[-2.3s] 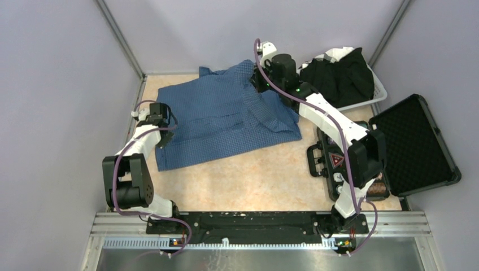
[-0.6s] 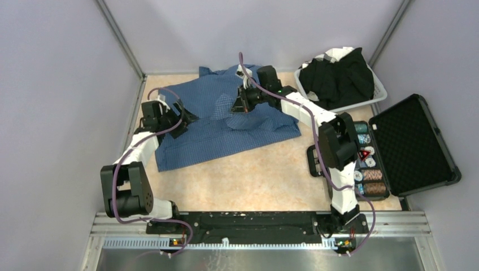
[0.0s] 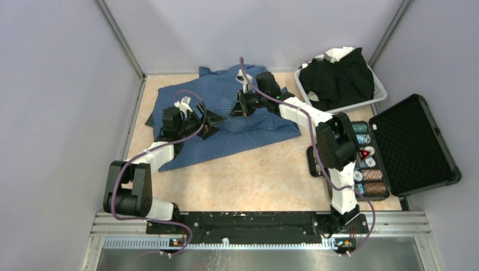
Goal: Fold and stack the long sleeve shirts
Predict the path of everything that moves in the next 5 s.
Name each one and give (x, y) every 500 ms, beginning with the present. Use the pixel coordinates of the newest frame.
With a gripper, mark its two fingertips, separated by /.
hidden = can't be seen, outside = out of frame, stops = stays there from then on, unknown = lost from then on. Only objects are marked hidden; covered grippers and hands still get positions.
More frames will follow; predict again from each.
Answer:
robot's left gripper: (220, 128)/(225, 117) (220, 121)/(222, 115) (219, 119)/(219, 119) (210, 121)/(210, 121) (211, 120)/(211, 120) (209, 110)/(209, 110) (203, 111)/(203, 111) (198, 139)/(198, 139) (188, 142)/(199, 133) (186, 147)/(197, 140) (187, 140)/(195, 135)
robot's right gripper: (229, 116)/(229, 116) (230, 119)/(230, 119) (232, 118)/(238, 115) (272, 126)/(280, 127) (275, 127)/(282, 129) (278, 122)/(278, 122) (285, 117)/(285, 117) stops

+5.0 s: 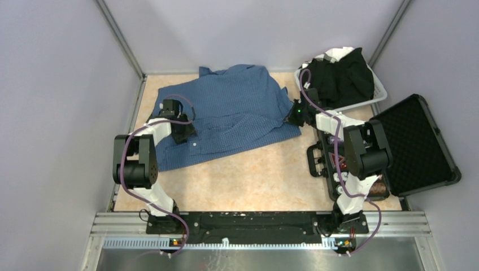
blue checked long sleeve shirt: (222, 117) (222, 117) (222, 117) (222, 117) (222, 117) (222, 117) (225, 124) (229, 132) (234, 139) stops
robot's left gripper: (187, 140)/(195, 135) (191, 136)/(191, 136) (184, 134)/(184, 134) (188, 147)/(188, 147) (185, 142)/(185, 142) (178, 141)/(187, 135) (218, 135)/(224, 133) (221, 150)/(227, 148) (211, 169)/(220, 165) (176, 106)/(185, 100) (168, 105)/(175, 100)
robot's right gripper: (284, 121)/(284, 121) (284, 120)/(284, 120) (286, 119)/(286, 119) (284, 122)/(289, 124) (265, 118)/(270, 119) (271, 132)/(275, 132) (268, 122)/(273, 123) (273, 141)/(277, 142) (282, 168)/(288, 170) (276, 117)/(285, 119) (273, 121)/(283, 122)

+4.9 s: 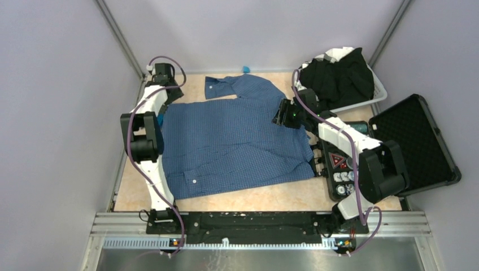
robot's left gripper: (171, 102)/(179, 97) (169, 105)/(176, 101) (174, 103)/(174, 103) (170, 103)/(176, 100) (172, 107)/(177, 104) (175, 106)/(175, 106) (177, 101)/(177, 101) (179, 102)/(179, 102) (181, 100)/(181, 100) (178, 98)/(178, 98) (175, 108)/(175, 108)
robot's right gripper: (273, 121)/(283, 123) (273, 121)/(283, 122) (273, 122)/(282, 123) (270, 109)/(279, 110) (270, 110)/(279, 111) (269, 112)/(278, 114) (267, 100)/(276, 101) (267, 81)/(277, 83) (271, 89)/(274, 90) (274, 86)/(275, 86) (284, 86)/(284, 86)

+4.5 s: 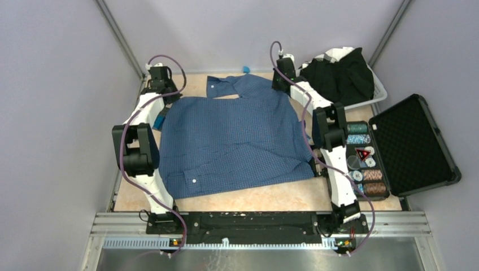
blue checked long sleeve shirt: (234, 137) (235, 145) (236, 151) stops
robot's left gripper: (178, 98)/(178, 98) (175, 109)/(175, 109) (173, 139)/(179, 135) (173, 143)/(179, 138) (172, 147)/(177, 143) (171, 147)/(176, 144) (174, 148)/(175, 147) (171, 141)/(171, 141) (166, 139)/(166, 139) (167, 149)/(167, 149) (171, 158)/(171, 158)
robot's right gripper: (275, 86)/(275, 86) (284, 86)/(284, 86) (288, 136)/(288, 136) (287, 135)/(288, 135) (288, 134)/(288, 134) (287, 133)/(287, 133) (288, 132)/(288, 132) (287, 122)/(287, 122) (290, 124)/(290, 124) (293, 129)/(293, 129) (294, 137)/(294, 137)

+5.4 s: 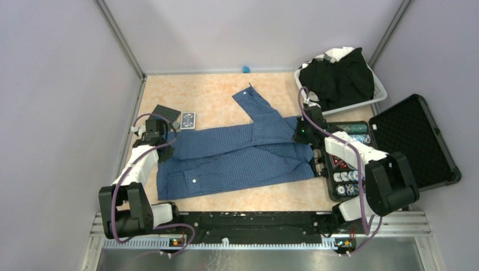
robot's left gripper: (168, 157)/(168, 157) (166, 149)/(181, 137) (191, 143)/(208, 137) (195, 143)/(212, 137) (194, 137)/(211, 131) (202, 137)/(218, 132) (231, 152)/(243, 151) (240, 160)/(251, 160) (250, 162)/(251, 162) (249, 157)/(249, 157) (250, 154)/(250, 154)
robot's right gripper: (294, 137)/(294, 137) (275, 106)/(288, 107) (255, 95)/(267, 94) (255, 103)/(255, 103) (249, 105)/(249, 104) (251, 164)/(261, 159) (258, 161)/(264, 159) (265, 172)/(267, 171) (265, 170)/(267, 170) (265, 169)/(269, 168) (258, 158)/(269, 152)

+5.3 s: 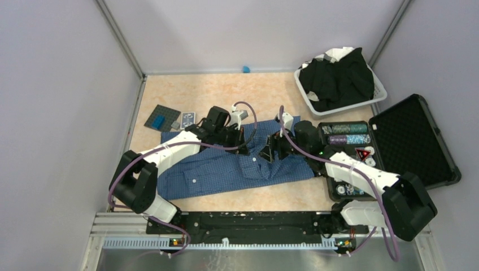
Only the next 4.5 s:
robot's left gripper: (250, 154)/(250, 154) (250, 154)/(250, 154) (250, 154)/(250, 154) (244, 143)/(255, 150) (250, 151)/(257, 159) (254, 162)/(254, 163) (246, 156)/(246, 156) (248, 148)/(248, 148) (257, 114)/(257, 114) (278, 113)/(278, 113)
robot's right gripper: (258, 153)/(268, 147) (254, 154)/(262, 148) (254, 156)/(255, 155) (256, 155)/(256, 155) (257, 155)/(257, 155) (259, 153)/(259, 152) (276, 132)/(288, 131) (284, 139)/(289, 139) (289, 133)/(292, 133) (294, 126)/(297, 127)

